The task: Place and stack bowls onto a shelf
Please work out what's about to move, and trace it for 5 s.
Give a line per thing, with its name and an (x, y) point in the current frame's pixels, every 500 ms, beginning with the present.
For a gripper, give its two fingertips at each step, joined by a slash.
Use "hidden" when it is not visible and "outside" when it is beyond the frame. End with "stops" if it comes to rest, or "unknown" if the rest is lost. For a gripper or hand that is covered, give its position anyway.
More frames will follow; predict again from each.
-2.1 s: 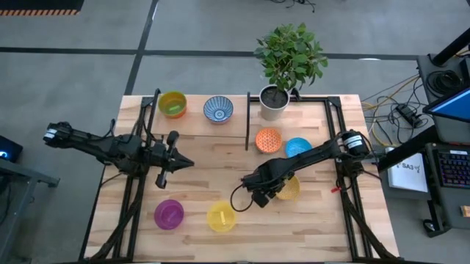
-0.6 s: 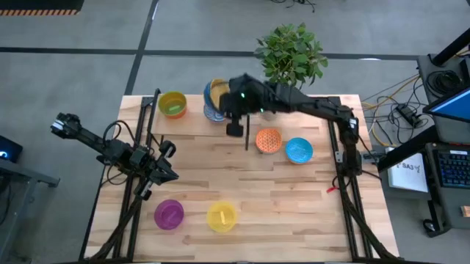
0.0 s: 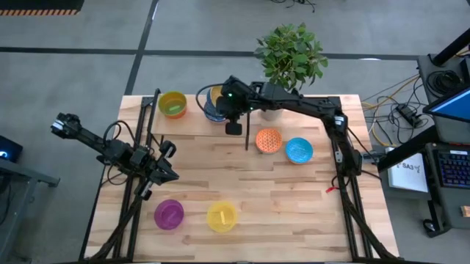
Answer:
robot's left gripper: (178, 177)/(178, 177) (178, 177)/(178, 177) (178, 177)/(178, 177) (178, 177)/(178, 177) (178, 177)/(178, 177) (178, 177)/(178, 177) (178, 177)/(178, 177) (195, 185)/(195, 185) (186, 194)/(186, 194) (170, 199)/(171, 204) (171, 196)/(172, 205)
robot's right gripper: (220, 113)/(220, 113) (220, 113)/(220, 113) (220, 116)/(220, 111) (203, 113)/(203, 111) (203, 109)/(203, 109) (201, 100)/(201, 100) (201, 97)/(201, 97) (215, 127)/(215, 127) (238, 161)/(238, 161) (246, 163)/(246, 163) (246, 164)/(246, 164)

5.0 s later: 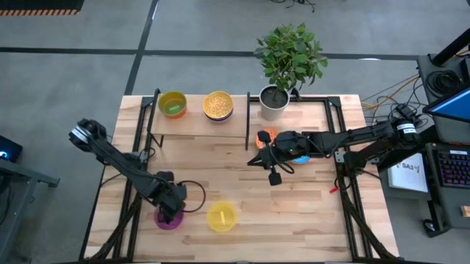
purple plastic bowl: (169, 214) (169, 219) (188, 180) (171, 109) (171, 95) (171, 95) (171, 97) (171, 99) stops
robot's left gripper: (171, 196)/(172, 205) (171, 205)/(171, 205) (183, 166)/(183, 166) (152, 95)/(152, 95) (158, 92)/(158, 92) (158, 93)/(158, 93) (157, 94)/(158, 94) (157, 90)/(161, 92) (158, 89)/(158, 89) (160, 92)/(160, 92) (190, 119)/(190, 119)

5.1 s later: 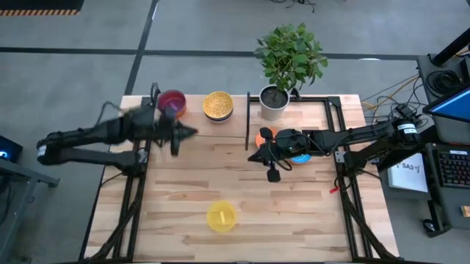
light blue ceramic bowl: (298, 150) (298, 150) (298, 150) (298, 151) (300, 152) (286, 146) (249, 127) (221, 109) (222, 100) (221, 98) (219, 102)
robot's left gripper: (197, 130)/(197, 130) (196, 181)/(196, 181) (194, 180)/(194, 180) (194, 180)/(194, 180) (194, 179)/(194, 179) (195, 177)/(195, 177) (196, 159)/(196, 159) stops
robot's right gripper: (247, 159)/(247, 159) (259, 156)/(259, 156) (280, 155)/(280, 155) (284, 157)/(288, 153) (286, 157)/(288, 155) (285, 178)/(285, 178) (233, 165)/(232, 165) (218, 123)/(218, 123) (221, 114)/(221, 113) (220, 114)/(220, 112) (216, 115)/(216, 114)

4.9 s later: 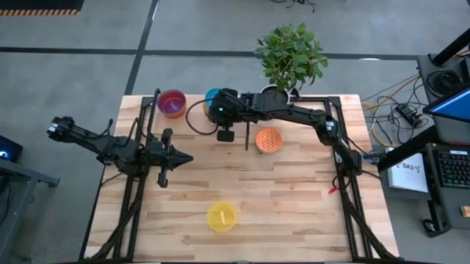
yellow translucent plastic bowl: (221, 216) (221, 216) (221, 216) (221, 216) (221, 216) (221, 216) (221, 216) (222, 216) (215, 204) (208, 189) (195, 158)
robot's left gripper: (193, 158)/(193, 158) (193, 158)/(193, 158) (194, 159)/(194, 159) (207, 169)/(207, 169) (207, 176)/(207, 176) (212, 186)/(212, 186) (217, 202)/(218, 206) (214, 199)/(216, 207) (219, 209)/(219, 211) (217, 209)/(217, 209) (190, 148)/(190, 148)
robot's right gripper: (216, 116)/(216, 114) (216, 115)/(217, 112) (216, 113)/(217, 106) (215, 128)/(215, 122) (219, 146)/(218, 142) (244, 163)/(243, 159) (261, 174)/(259, 170) (265, 174)/(263, 170) stops

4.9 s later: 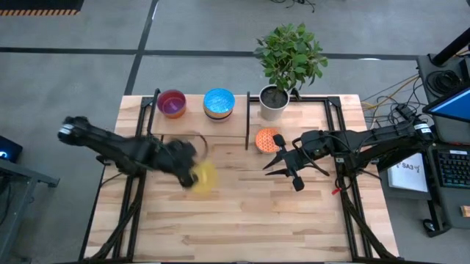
yellow translucent plastic bowl: (201, 177) (174, 117) (168, 96) (169, 94) (170, 96) (172, 99) (173, 101) stops
robot's left gripper: (198, 166)/(198, 166) (165, 108)/(165, 108) (155, 90)/(155, 90) (159, 92)/(159, 92) (158, 91)/(159, 91) (156, 90)/(161, 91) (160, 91)/(164, 92) (159, 95)/(159, 95) (169, 104)/(169, 104) (194, 142)/(194, 142) (196, 144)/(196, 144)
robot's right gripper: (265, 174)/(263, 170) (265, 174)/(263, 170) (265, 175)/(263, 171) (265, 175)/(264, 171) (265, 175)/(264, 171) (265, 175)/(264, 171) (265, 175)/(264, 171) (265, 175)/(263, 171) (263, 167)/(262, 163) (262, 163)/(261, 159) (262, 163)/(261, 159)

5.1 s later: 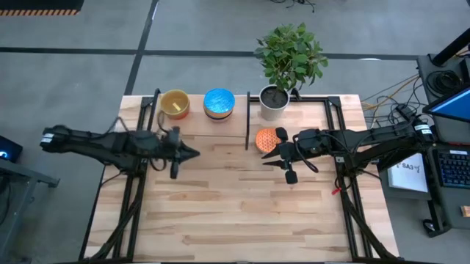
orange patterned ceramic bowl: (269, 140) (269, 140) (269, 140) (269, 140) (269, 140) hidden hidden hidden hidden hidden (222, 92)
robot's right gripper: (262, 163)/(261, 159) (262, 163)/(261, 159) (259, 159)/(259, 155) (267, 156)/(268, 153) (262, 152)/(263, 146) (261, 151)/(262, 146) (260, 152)/(261, 147) (261, 149)/(261, 148) (257, 145)/(257, 144) (242, 126)/(242, 126) (219, 110)/(219, 109)

